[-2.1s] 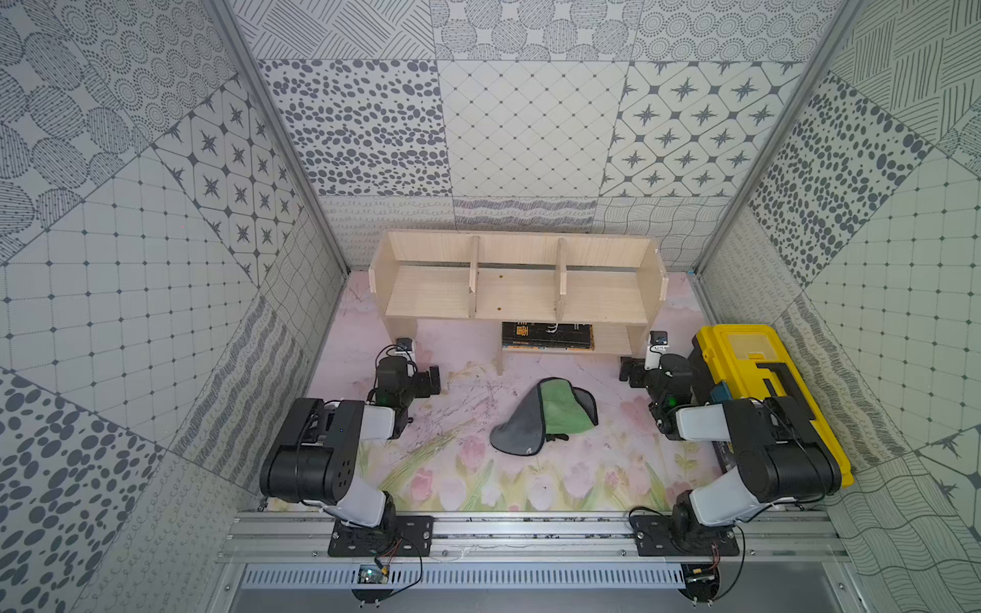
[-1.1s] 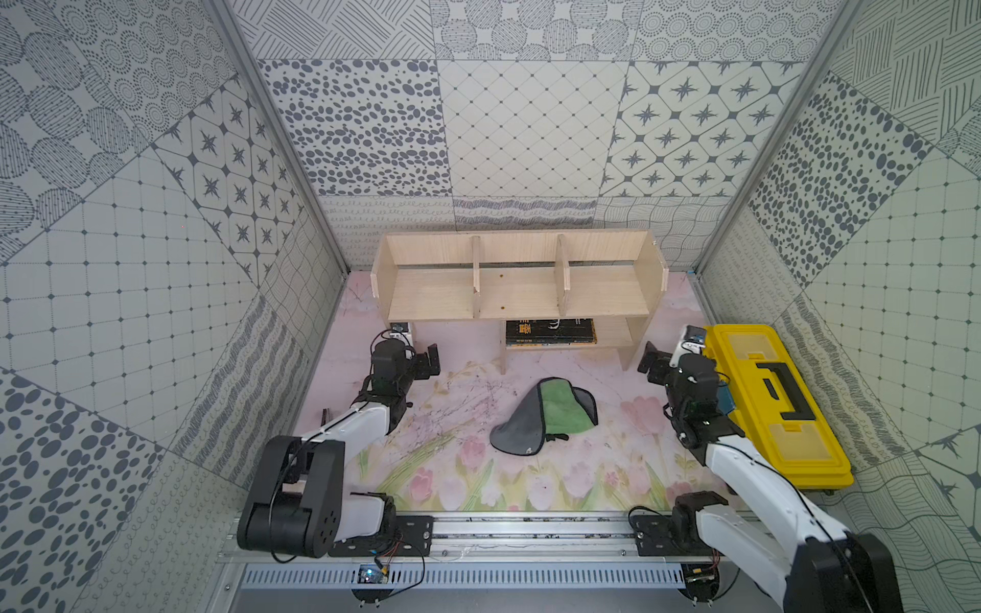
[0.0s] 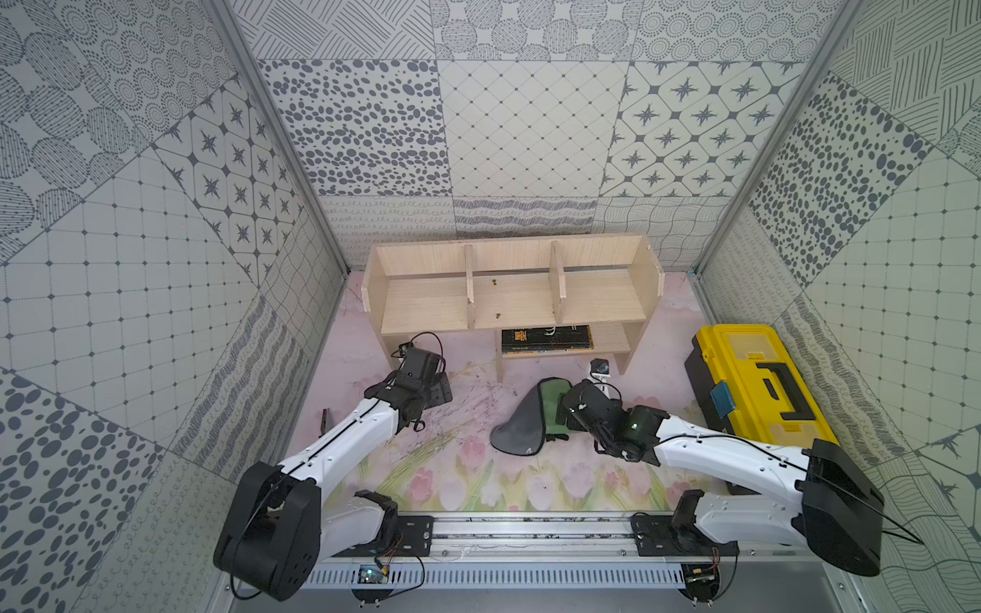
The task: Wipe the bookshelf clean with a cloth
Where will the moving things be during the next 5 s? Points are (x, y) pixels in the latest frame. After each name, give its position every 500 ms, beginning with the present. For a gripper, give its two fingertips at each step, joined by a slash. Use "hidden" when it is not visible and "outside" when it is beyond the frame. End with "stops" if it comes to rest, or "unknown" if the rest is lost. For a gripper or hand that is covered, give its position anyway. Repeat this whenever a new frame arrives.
grey and green cloth: (544, 417) (543, 417) (537, 415) (532, 398) (514, 378) (525, 367) (548, 372) (547, 370) (617, 356) (588, 338) (563, 339)
robot's left gripper: (409, 394)/(443, 384) (410, 386)/(448, 372) (356, 348)/(397, 324) (374, 330)/(401, 314) (383, 303)/(392, 300) (388, 303)/(398, 300) stops
robot's right gripper: (559, 400)/(598, 404) (540, 424)/(578, 421) (533, 420)/(538, 419) (538, 411)/(541, 411) (526, 371)/(529, 370) (513, 360)/(516, 360) (575, 356)/(578, 356) (525, 358)/(528, 358) (654, 347)/(657, 349) (574, 333)/(578, 333) (555, 324)/(558, 323)

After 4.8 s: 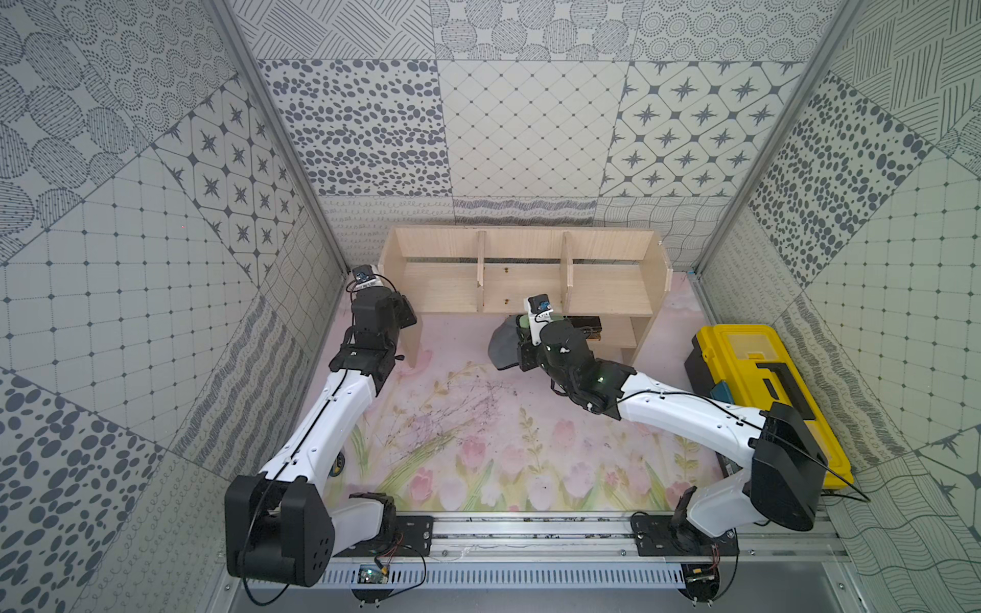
grey and green cloth: (515, 342) (636, 336) (543, 345) (522, 358) (498, 329) (520, 366) (625, 354) (567, 344) (483, 343) (471, 335) (417, 336)
robot's right gripper: (520, 328)/(524, 326) (652, 322)/(656, 323) (548, 331)/(551, 330) (501, 349)/(504, 348) (505, 315)/(508, 314) (517, 368)/(520, 367) (636, 348)/(639, 350) (604, 325)/(607, 325) (470, 327)/(473, 326) (492, 325)/(495, 324) (410, 322)/(413, 321)

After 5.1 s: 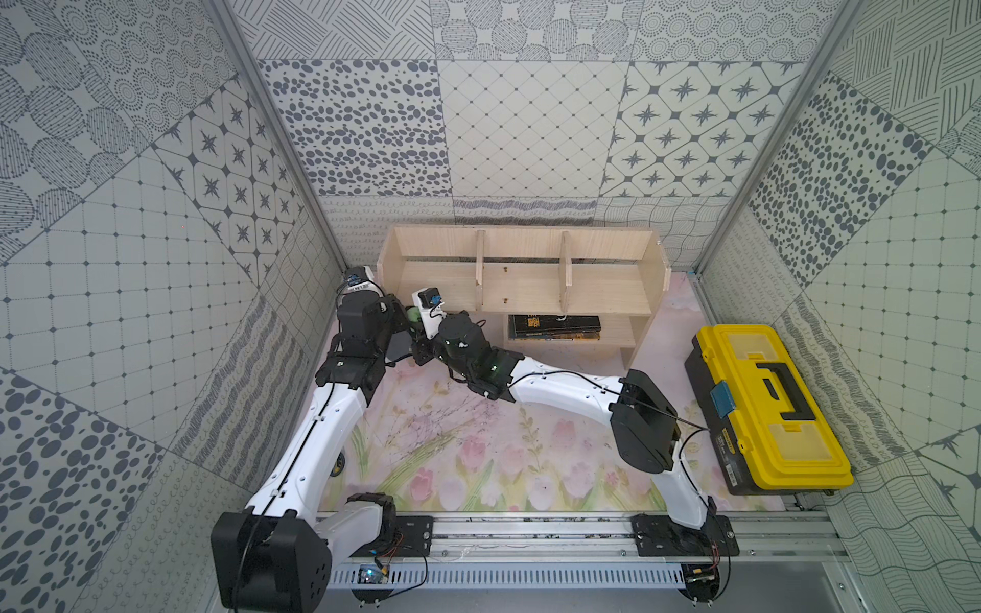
grey and green cloth: (403, 337) (424, 361) (433, 368) (439, 369) (445, 371) (485, 355) (512, 369) (561, 349) (618, 336) (504, 337) (615, 337)
robot's right gripper: (406, 321)/(410, 319) (429, 366)/(432, 364) (398, 305)/(401, 303) (395, 332)/(398, 331) (441, 372)/(444, 371) (503, 325)/(507, 325) (517, 356)/(520, 355) (573, 341)/(576, 341) (623, 324)/(627, 325) (511, 323)/(514, 322) (631, 324)/(634, 325)

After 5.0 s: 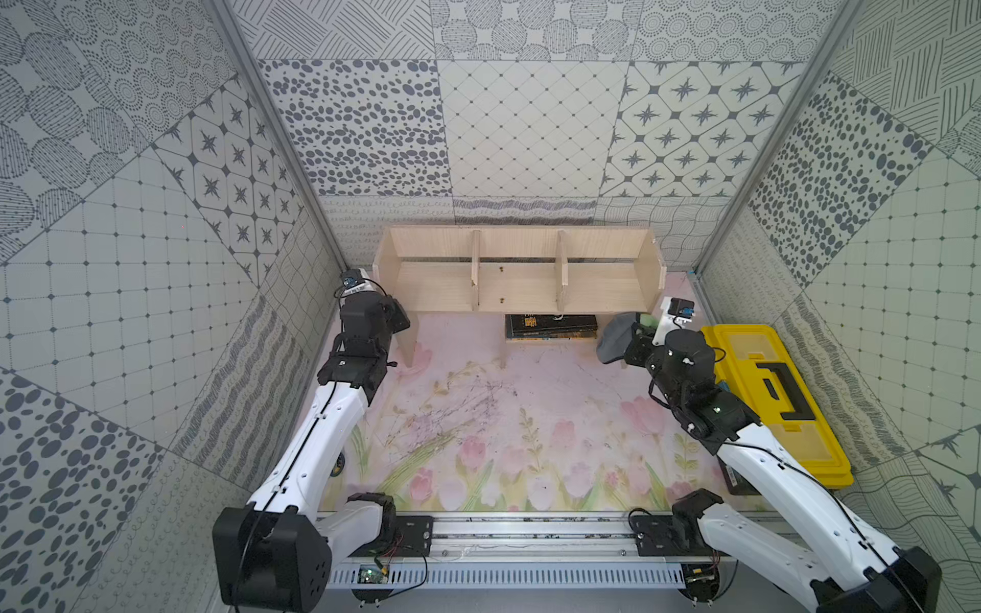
grey and green cloth: (622, 337) (559, 372) (538, 366) (520, 377) (504, 388) (497, 369) (508, 365) (511, 372) (516, 366) (507, 377) (517, 377)
robot's left gripper: (381, 301)/(387, 298) (342, 326)/(372, 304) (455, 380)/(478, 375) (506, 392)/(528, 389) (509, 381)/(520, 379) (505, 366)/(507, 365) (516, 358)/(518, 357) (522, 367)/(524, 367) (520, 374)/(522, 375) (517, 379)/(522, 380) (488, 350)/(512, 360)
robot's right gripper: (632, 325)/(636, 326) (569, 362)/(572, 361) (550, 356)/(552, 355) (527, 373)/(528, 371) (508, 393)/(509, 391) (514, 406)/(530, 382) (529, 400)/(556, 368) (508, 417)/(525, 378) (507, 396)/(534, 356) (512, 394)/(514, 391) (521, 397)/(524, 392)

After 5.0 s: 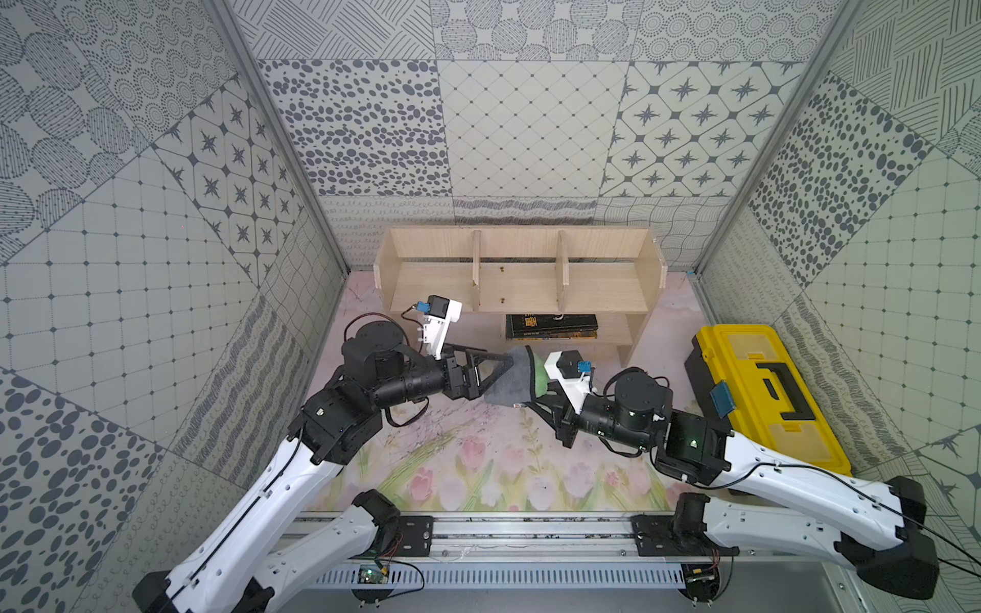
grey and green cloth: (517, 377) (523, 375) (532, 371) (536, 375) (580, 320) (607, 269) (594, 274) (589, 280) (590, 284) (592, 284) (605, 287)
robot's left gripper: (489, 352)/(513, 361) (504, 364)/(516, 376) (527, 378)/(527, 379) (532, 381)/(533, 382) (504, 330)/(522, 343) (378, 283)/(418, 269) (370, 300)/(403, 283) (385, 292)/(392, 290) stops
robot's right gripper: (520, 397)/(523, 392) (523, 399)/(526, 393) (525, 394)/(538, 375) (528, 394)/(545, 367) (562, 342)/(568, 338) (611, 271)/(616, 273) (579, 289)/(598, 291) (580, 289)/(622, 286) (587, 275)/(630, 274) (600, 286)/(604, 286) (583, 284)/(589, 285)

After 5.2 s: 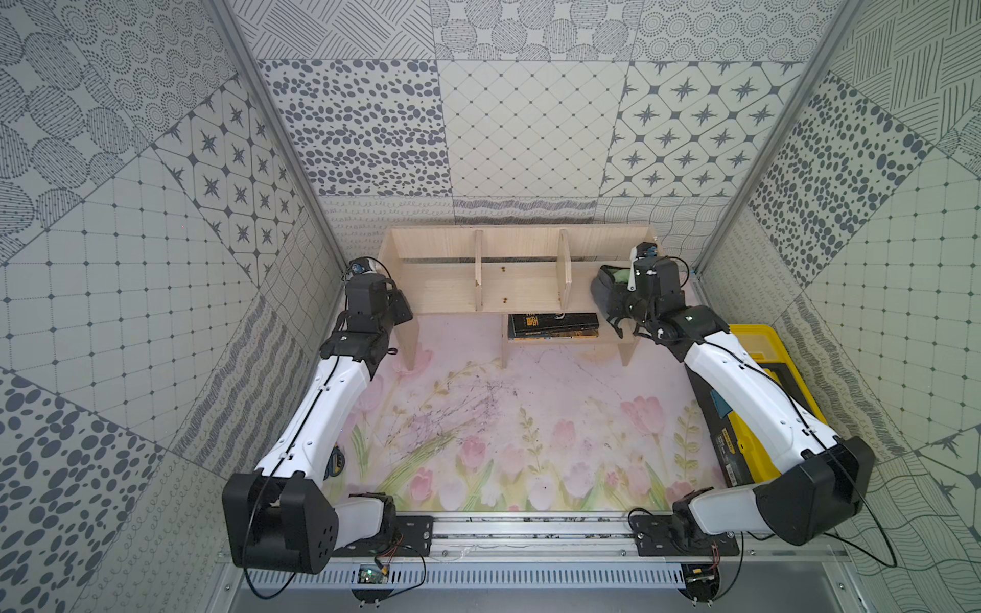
grey and green cloth: (613, 291) (587, 244) (625, 235) (621, 270) (618, 285) (578, 225) (523, 284) (507, 296) (506, 283) (510, 282) (530, 280)
robot's right gripper: (615, 290)/(621, 291) (586, 234)/(592, 234) (633, 223)/(640, 223) (628, 263)/(635, 263) (625, 283)/(631, 283) (584, 218)/(591, 217) (527, 275)/(533, 272) (514, 290)/(520, 288) (517, 264)/(523, 262) (496, 284)/(502, 281) (545, 260)/(551, 259)

